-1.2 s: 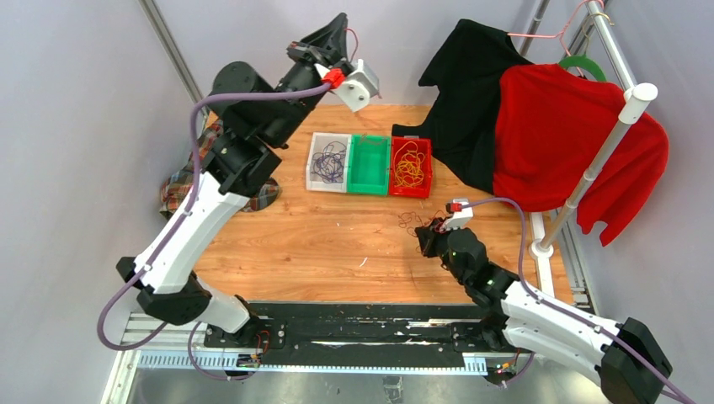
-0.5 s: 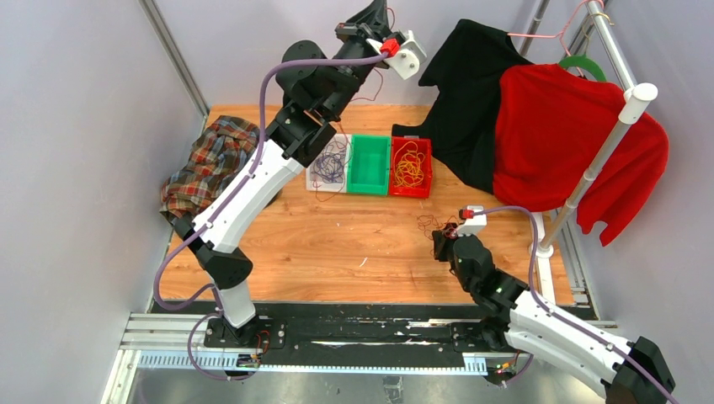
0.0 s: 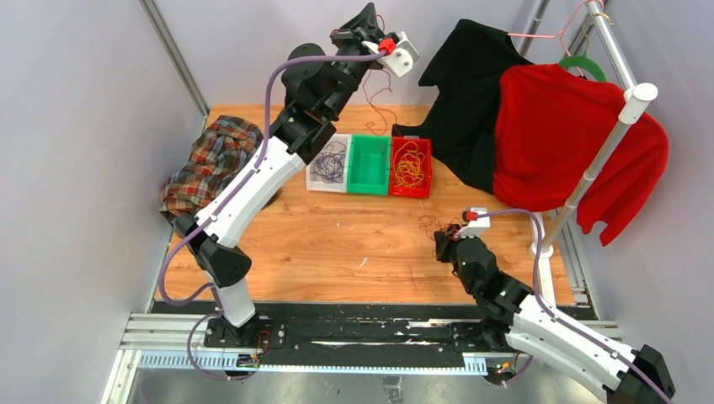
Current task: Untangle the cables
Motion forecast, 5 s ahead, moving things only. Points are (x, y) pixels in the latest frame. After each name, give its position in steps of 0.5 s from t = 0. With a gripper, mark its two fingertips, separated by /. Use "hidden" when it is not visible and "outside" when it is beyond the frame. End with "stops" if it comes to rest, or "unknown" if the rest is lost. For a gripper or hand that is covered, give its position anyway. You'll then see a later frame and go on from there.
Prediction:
thin red cable: (377, 98) (372, 109) (372, 139) (373, 157) (373, 165) (371, 169) (371, 169) (371, 169) hidden hidden (371, 169)
thin red cable: (431, 224) (433, 228) (432, 233) (428, 239) (430, 236) (428, 231) (417, 227) (392, 221) (384, 212) (374, 197) (374, 179)
thin red cable: (434, 227) (436, 230) (435, 236) (432, 242) (434, 239) (431, 234) (420, 231) (398, 224) (398, 225) (401, 231) (396, 235)
robot's left gripper: (375, 7)/(375, 7) (383, 13)/(383, 13) (388, 57)/(388, 57) (385, 79)/(385, 79) (386, 121)/(386, 121) (377, 144)/(377, 144) (367, 144)/(378, 170) (382, 189)/(379, 216) (382, 210)/(382, 210) (363, 184)/(363, 184) (368, 156)/(368, 156)
robot's right gripper: (436, 231)/(438, 231) (439, 234)/(440, 234) (435, 239)/(436, 239) (435, 247)/(436, 247) (436, 243)/(437, 243) (436, 239)/(437, 239) (426, 234)/(427, 234) (401, 226)/(401, 226) (391, 220)/(392, 220) (408, 221)/(417, 218) (409, 219)/(410, 218)

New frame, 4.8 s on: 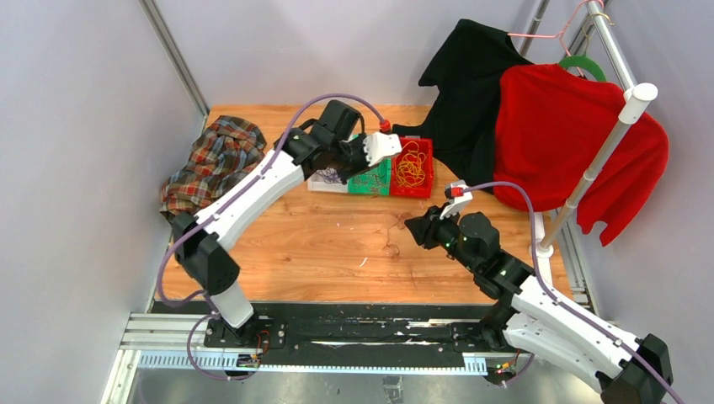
thin red cable: (396, 234) (394, 236) (393, 238) (393, 239) (387, 237) (375, 201) (369, 181) (370, 176) (372, 173) stops
robot's left gripper: (364, 172)/(364, 172) (367, 148)/(367, 149) (362, 133)/(374, 161) (305, 111)/(329, 135) (285, 147)/(309, 166) (272, 145)/(298, 162) (268, 149)/(294, 165) (260, 152)/(287, 165) (263, 194)/(289, 203) (259, 205)/(287, 212) (253, 192)/(283, 197)
robot's right gripper: (406, 220)/(411, 219) (413, 216)/(414, 216) (407, 223)/(419, 221) (393, 230)/(406, 227) (390, 222)/(394, 220) (375, 197)/(375, 196) (366, 153)/(366, 153) (368, 152)/(387, 143) (459, 187)/(483, 190) (495, 211)/(518, 218) (479, 204)/(504, 207)

